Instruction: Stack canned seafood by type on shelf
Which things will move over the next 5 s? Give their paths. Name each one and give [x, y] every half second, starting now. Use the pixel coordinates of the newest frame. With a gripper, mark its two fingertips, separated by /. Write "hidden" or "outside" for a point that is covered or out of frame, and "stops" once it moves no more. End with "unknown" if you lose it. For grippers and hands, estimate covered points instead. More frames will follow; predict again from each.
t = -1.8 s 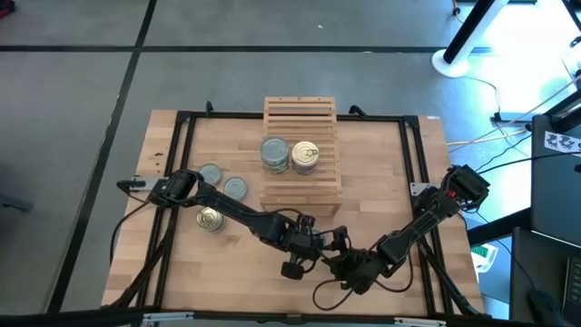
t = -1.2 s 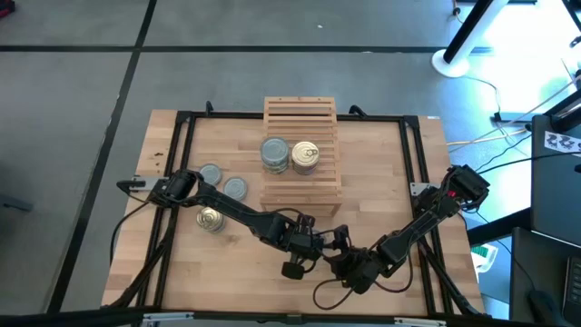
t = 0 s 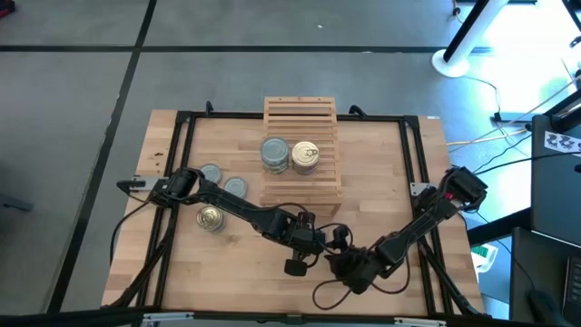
large silver can: [318, 239] [318, 239] [319, 239] [317, 238] [308, 234] stops
robot's left gripper: [312, 248]/[312, 248] [312, 248]/[312, 248] [310, 247]/[310, 247] [308, 247]/[308, 247] [308, 246]/[308, 246] [302, 245]/[302, 245] [303, 243]/[300, 249] [304, 239]/[300, 247] [302, 238]/[299, 243] [300, 241]/[299, 241] [302, 246]/[302, 246]

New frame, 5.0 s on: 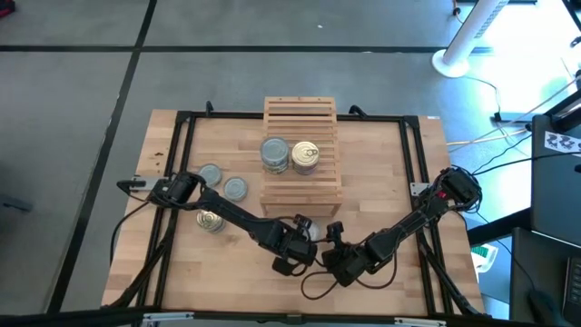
large silver can: [308, 232] [309, 234] [311, 236] [313, 238] [315, 239] [315, 239] [315, 239] [314, 240] [307, 239] [295, 237] [283, 236]
robot's left gripper: [302, 246]/[302, 246] [304, 248]/[304, 248] [305, 246]/[305, 246] [308, 247]/[308, 247] [310, 247]/[310, 247] [310, 248]/[310, 248] [311, 248]/[311, 248] [311, 249]/[311, 250] [305, 242]/[303, 251] [282, 234]/[281, 245] [257, 239]/[257, 250]
robot's right gripper: [324, 257]/[320, 240] [319, 255]/[316, 239] [316, 254]/[314, 238] [317, 253]/[316, 238] [317, 256]/[315, 241] [314, 246]/[314, 233] [314, 244]/[314, 236] [313, 245]/[313, 238] [310, 249]/[310, 242] [302, 257]/[302, 249] [291, 255]/[290, 248]

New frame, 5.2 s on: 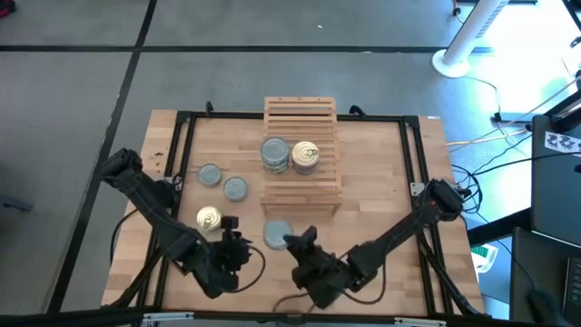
large silver can: [278, 235] [275, 210] [272, 189] [273, 190] [273, 190] stops
robot's left gripper: [252, 243]/[251, 253] [246, 248]/[246, 259] [254, 229]/[256, 239] [263, 209]/[265, 218] [266, 200]/[267, 202] [268, 204]/[268, 204] [268, 202]/[268, 202] [269, 198]/[269, 198] [269, 198]/[269, 199] [263, 217]/[263, 217] [250, 236]/[250, 237]
robot's right gripper: [285, 242]/[284, 235] [280, 202]/[279, 196] [280, 197]/[278, 191] [281, 200]/[278, 193] [282, 199]/[279, 193] [282, 200]/[279, 193] [282, 203]/[279, 193] [282, 203]/[278, 193] [281, 209]/[277, 197] [288, 218]/[284, 204] [294, 238]/[290, 222]

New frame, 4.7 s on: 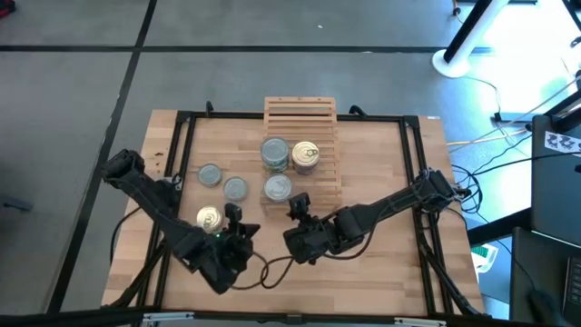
robot's left gripper: [260, 226]/[260, 226] [237, 236]/[237, 236] [214, 241]/[214, 241] [214, 239]/[215, 245] [209, 228]/[211, 236] [212, 227]/[214, 234] [213, 228]/[214, 233] [214, 230]/[215, 236] [217, 241]/[219, 247] stops
robot's right gripper: [291, 227]/[287, 213] [301, 240]/[296, 225] [316, 238]/[314, 223] [293, 251]/[293, 236] [287, 261]/[286, 245] [286, 261]/[286, 245] [286, 261]/[285, 245] [286, 261]/[285, 245] [286, 261]/[285, 245] [285, 261]/[284, 245] [266, 257]/[267, 241]

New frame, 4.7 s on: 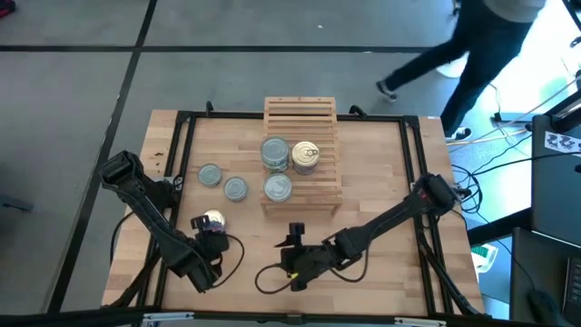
robot's left gripper: [217, 240]/[218, 246] [217, 240]/[218, 246] [218, 240]/[219, 246] [218, 234]/[219, 240] [218, 234]/[219, 240] [218, 234]/[219, 240] [220, 243]/[221, 249] [208, 229]/[209, 235] [209, 217]/[214, 227] [201, 212]/[207, 229] [188, 199]/[199, 209]
robot's right gripper: [275, 262]/[275, 246] [264, 255]/[265, 239] [262, 255]/[263, 240] [262, 255]/[263, 240] [262, 255]/[263, 240] [262, 255]/[263, 240] [262, 255]/[263, 240] [264, 257]/[265, 241] [269, 257]/[269, 242] [286, 254]/[286, 238] [292, 251]/[291, 235]

